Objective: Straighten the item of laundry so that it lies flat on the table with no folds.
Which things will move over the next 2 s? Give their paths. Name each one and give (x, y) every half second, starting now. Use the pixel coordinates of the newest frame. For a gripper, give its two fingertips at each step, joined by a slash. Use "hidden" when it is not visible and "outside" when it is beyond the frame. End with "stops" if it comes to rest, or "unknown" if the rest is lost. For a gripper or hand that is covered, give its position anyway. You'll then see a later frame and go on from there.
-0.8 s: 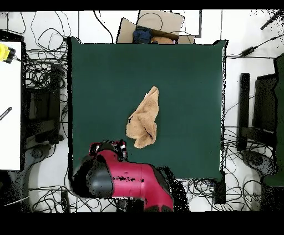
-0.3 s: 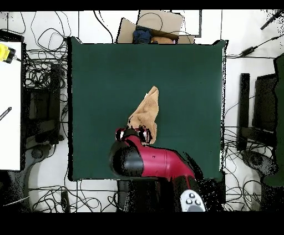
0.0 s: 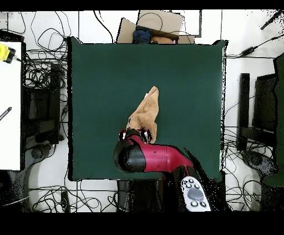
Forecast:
tan towel: (144, 121) (142, 121) (141, 122) (140, 122) (138, 121)
gripper: (131, 129)/(140, 128) (127, 135)/(135, 133) (124, 135)/(132, 133) (124, 135)/(131, 132) (124, 132)/(124, 132)

